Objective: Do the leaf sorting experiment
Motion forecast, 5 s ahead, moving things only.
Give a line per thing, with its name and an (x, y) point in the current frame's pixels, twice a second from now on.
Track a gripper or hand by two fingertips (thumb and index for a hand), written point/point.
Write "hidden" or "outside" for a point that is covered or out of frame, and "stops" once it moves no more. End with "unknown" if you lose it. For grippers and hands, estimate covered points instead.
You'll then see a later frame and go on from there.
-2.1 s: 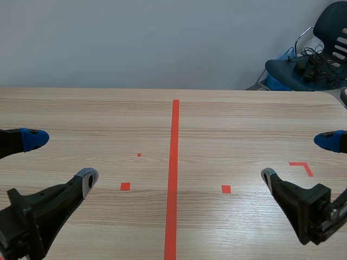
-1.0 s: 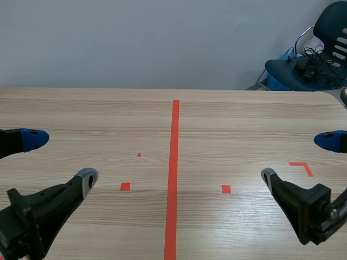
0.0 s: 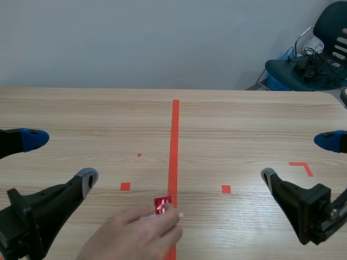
white card with fern leaf and red clip: (156, 220) (168, 208) (180, 196) (187, 188) (187, 188) (164, 179) (106, 155) (49, 131) (35, 143) (22, 156) (20, 158)
left gripper: (48, 138)/(94, 172) (67, 155)/(108, 191) (85, 172)/(121, 210) (120, 180)/(153, 219) (167, 177)/(193, 209) (159, 166)/(175, 186) (99, 142)/(111, 153) (39, 118)/(47, 120) (21, 114)/(33, 119) (4, 110)/(19, 117) (42, 105)/(65, 125)

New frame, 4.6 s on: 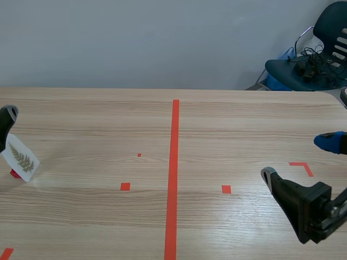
small white card with round leaf: hidden hidden (171, 177) (169, 176) (169, 176) (169, 176) (165, 175) (272, 138) (342, 138) (345, 169) (345, 177)
left gripper: (0, 97)/(14, 108) (57, 107)/(83, 131) (92, 118)/(125, 150) (97, 125)/(130, 159) (97, 127)/(131, 162) (91, 123)/(125, 158) stops
right gripper: (314, 141)/(264, 170) (314, 141)/(264, 170) (314, 141)/(264, 170) (292, 148)/(248, 177) (232, 150)/(198, 183) (184, 166)/(152, 190) (169, 173)/(159, 178) (279, 135)/(274, 138) (346, 130)/(346, 133) (346, 153)/(346, 156) outside

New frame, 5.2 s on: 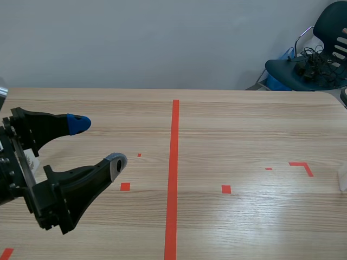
white card with dense curved fern leaf: hidden (142, 220) (164, 201) (179, 188) (179, 188) (179, 188) (179, 179) (162, 154) (81, 165) (19, 174) (23, 178)
left gripper: (90, 123)/(124, 157) (90, 122)/(124, 157) (90, 121)/(124, 156) (92, 131)/(123, 173) (126, 161)/(153, 200) (169, 171)/(192, 202) (174, 166)/(184, 172) (153, 141)/(163, 145) (72, 150)/(81, 154) (8, 159)/(18, 161) (0, 142)/(24, 147)
right gripper: outside (337, 94)/(285, 115) (338, 99)/(286, 119) stops
human hand: outside (121, 217)/(169, 214) (145, 204)/(194, 203) outside outside outside outside outside outside outside outside

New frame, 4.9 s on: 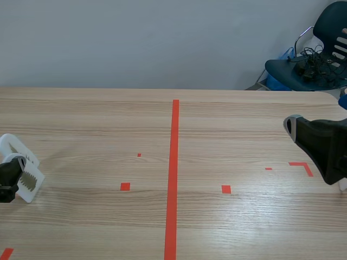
large white card with branching leaf: hidden hidden hidden (158, 159) (155, 159) (155, 159) (155, 159) (134, 159) (82, 159) (38, 162) (20, 167)
left gripper: (0, 158)/(23, 159) (0, 79)/(26, 100) (30, 93)/(63, 113) (49, 105)/(85, 124) (74, 124)/(110, 147) (119, 148)/(150, 174) (139, 150)/(162, 169) (132, 152)/(149, 164) (82, 153)/(97, 160) (40, 156)/(53, 159) (20, 157)/(33, 161)
human hand: outside outside outside (113, 172)/(155, 174) (69, 236)/(120, 237) outside outside outside outside outside outside

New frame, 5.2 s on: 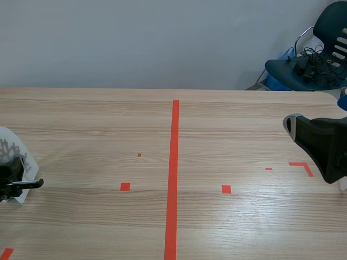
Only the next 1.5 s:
left gripper: (11, 155)/(23, 158) (0, 146)/(29, 153) (7, 69)/(23, 85) (36, 119)/(79, 144)
right gripper: (338, 102)/(286, 118) (338, 102)/(286, 118) (340, 100)/(287, 117) (346, 94)/(292, 113)

